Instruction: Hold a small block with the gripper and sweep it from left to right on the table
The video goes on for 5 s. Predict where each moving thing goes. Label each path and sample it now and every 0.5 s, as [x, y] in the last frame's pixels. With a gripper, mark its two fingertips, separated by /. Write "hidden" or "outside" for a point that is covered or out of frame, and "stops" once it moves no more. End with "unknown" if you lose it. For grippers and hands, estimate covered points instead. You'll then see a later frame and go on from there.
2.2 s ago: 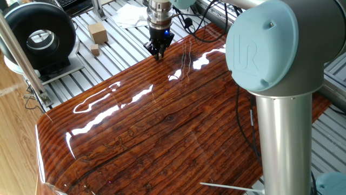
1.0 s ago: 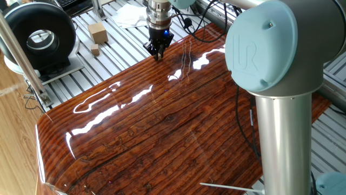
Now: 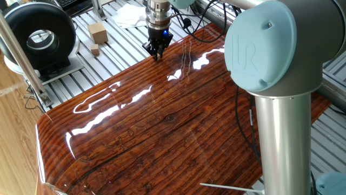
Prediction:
small wooden block: [158, 56] [157, 56] [157, 57] [155, 58] [154, 59] [152, 59] stops
gripper: [157, 58]/[157, 58] [157, 59]/[157, 58] [156, 59]/[157, 58] [155, 59]/[155, 59] [154, 60]/[154, 60] [153, 60]/[153, 60] [151, 61]/[152, 61] stops

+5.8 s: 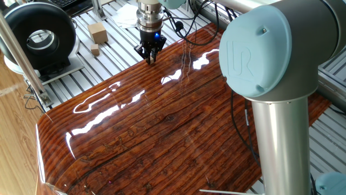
small wooden block: [151, 60] [151, 61] [150, 61] [150, 61] [149, 62] [149, 62] [148, 63] [147, 63] stops
gripper: [151, 62]/[151, 62] [150, 62]/[151, 62] [150, 62]/[150, 62] [149, 63]/[149, 63] [149, 63]/[149, 63] [148, 64]/[149, 64] [147, 64]/[148, 64] [147, 65]/[147, 65] stops

